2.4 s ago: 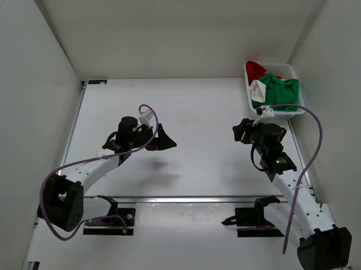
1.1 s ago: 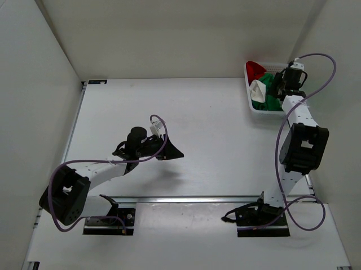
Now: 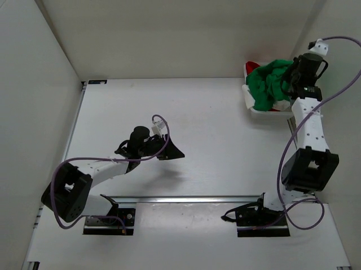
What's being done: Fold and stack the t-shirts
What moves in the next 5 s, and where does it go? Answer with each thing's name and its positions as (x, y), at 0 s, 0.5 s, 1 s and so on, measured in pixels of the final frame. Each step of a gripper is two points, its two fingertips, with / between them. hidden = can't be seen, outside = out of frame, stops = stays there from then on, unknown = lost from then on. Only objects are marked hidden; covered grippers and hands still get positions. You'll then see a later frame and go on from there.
green t-shirt: (271, 83) (268, 83) (272, 97) (270, 104) (270, 104) (271, 103) (223, 85) (200, 115) (211, 147) (207, 146) (206, 146)
robot's left gripper: (181, 156)/(185, 155) (180, 151)/(184, 151) (179, 153)/(183, 152) (180, 156)/(185, 155) (180, 158)/(184, 157) (179, 159)/(183, 159) (169, 145)/(173, 144) (145, 137)/(148, 133) (152, 138)/(156, 135) (165, 155)/(173, 153) (175, 159)/(176, 159)
robot's right gripper: (292, 71)/(292, 71) (291, 41)/(291, 41) (302, 65)/(304, 66) (280, 73)/(285, 74) (263, 106)/(268, 108) (266, 99)/(266, 99) (249, 24)/(249, 24) (256, 39)/(256, 39) (196, 100)/(196, 100) (203, 90)/(211, 89) (228, 137)/(234, 140)

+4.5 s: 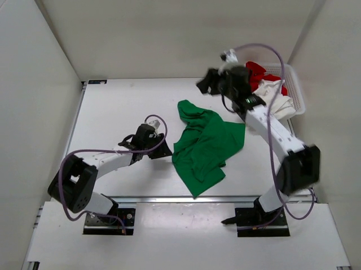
green t-shirt: (206, 146) (206, 146) (184, 143) (174, 141) (174, 141) (174, 141) (172, 133) (168, 113) (145, 118) (146, 128) (147, 138)
robot's left gripper: (166, 155)/(173, 153) (174, 159)/(176, 159) (151, 135)/(151, 134) (129, 144)/(138, 137) (125, 167)/(130, 162) (131, 169)/(132, 169) (133, 152)/(133, 152) (119, 91)/(119, 91) (114, 35)/(114, 35) (164, 66)/(164, 66) (114, 85)/(116, 76)
robot's right gripper: (199, 83)/(206, 83) (231, 137)/(237, 141) (219, 139)/(225, 142) (207, 152)/(215, 154) (201, 160)/(209, 162) (197, 160)/(205, 163) (202, 146)/(202, 146) (201, 85)/(201, 85) (171, 112)/(171, 112) (139, 100)/(139, 100) (125, 152)/(129, 148)

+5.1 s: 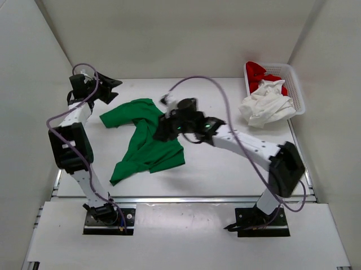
green t-shirt: (147, 140) (148, 139) (148, 138) (153, 134) (162, 130) (163, 144) (164, 144) (164, 143) (165, 141) (168, 117) (180, 118)
robot's left gripper: (117, 93)/(121, 81) (125, 141)/(134, 132) (136, 156)/(136, 155) (136, 135)/(136, 135) (127, 103)/(127, 103) (134, 124)/(134, 124) (131, 115)/(137, 110) (125, 126)/(135, 119) (135, 124)/(135, 124) (120, 86)/(120, 86) (117, 78)/(117, 78)
robot's right gripper: (153, 137)/(156, 135) (190, 148)/(195, 148) (173, 138)/(177, 139) (179, 131)/(179, 131) (180, 124)/(180, 124) (199, 151)/(205, 151) (198, 152)/(204, 153) (199, 149)/(199, 149) (201, 141)/(201, 141) (201, 97)/(201, 97) (239, 68)/(239, 68)

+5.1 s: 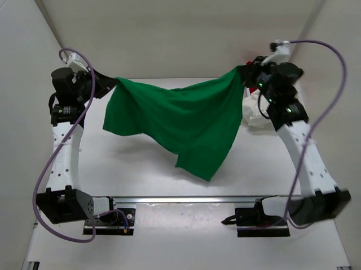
green t-shirt: (182, 119) (170, 123) (168, 120) (168, 120) (167, 120) (166, 119) stops
robot's left gripper: (117, 80)/(117, 80) (129, 108)/(134, 103) (111, 125)/(113, 123) (102, 155)/(105, 147) (106, 147)/(106, 147) (99, 119)/(99, 119) (108, 125)/(108, 125) (109, 123)/(109, 123) (109, 122)/(109, 122) (109, 121)/(109, 121) (112, 121)/(112, 121)
robot's right gripper: (237, 68)/(237, 68) (205, 82)/(206, 82) (210, 109)/(210, 109) (209, 154)/(211, 154) (210, 153)/(212, 153) (215, 167)/(220, 168) (207, 170)/(210, 172) (203, 172)/(206, 173) (202, 170)/(204, 172) (202, 169)/(203, 169) (204, 165)/(204, 165)

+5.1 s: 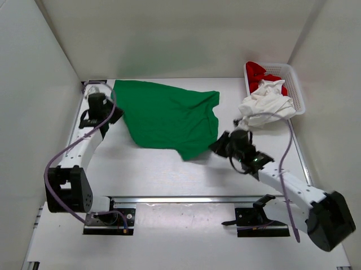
green t-shirt: (168, 116) (180, 98) (185, 84) (177, 77) (171, 75) (170, 98) (168, 122) (168, 127) (168, 125) stops
robot's left gripper: (122, 110)/(122, 110) (76, 30)/(76, 30) (111, 63)/(111, 63) (108, 46)/(108, 46) (108, 92)/(108, 92) (109, 136)/(109, 136) (109, 151)/(109, 151) (109, 141)/(109, 141) (107, 136)/(107, 136) (100, 138)/(106, 129) (108, 157)/(111, 152)
robot's right gripper: (210, 144)/(210, 144) (248, 20)/(248, 20) (250, 25)/(250, 25) (250, 19)/(250, 19) (229, 95)/(229, 95) (226, 152)/(226, 152) (226, 156)/(226, 156) (224, 129)/(224, 129) (221, 120)/(221, 120) (219, 115)/(219, 115) (221, 121)/(224, 122)

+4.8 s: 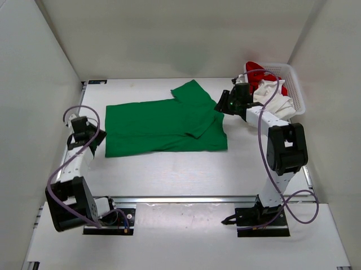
green t-shirt: (169, 123) (169, 123) (169, 123) (169, 123) (174, 125) (175, 129) stops
robot's left gripper: (102, 136)/(105, 133) (108, 160)/(111, 154) (111, 150)/(111, 150) (110, 149)/(110, 149) (109, 150)/(109, 150) (107, 144)/(114, 137) (162, 149)/(164, 149) (168, 151)/(170, 150) (164, 152)/(166, 152) (159, 150)/(161, 149) (158, 158)/(160, 157)
robot's right gripper: (216, 108)/(220, 109) (224, 133)/(228, 134) (221, 150)/(226, 152) (224, 144)/(224, 144) (232, 152)/(232, 152) (229, 146)/(233, 147) (208, 143)/(210, 144) (206, 144)/(209, 145) (202, 139)/(204, 140) (195, 117)/(198, 119) (194, 149)/(194, 149)

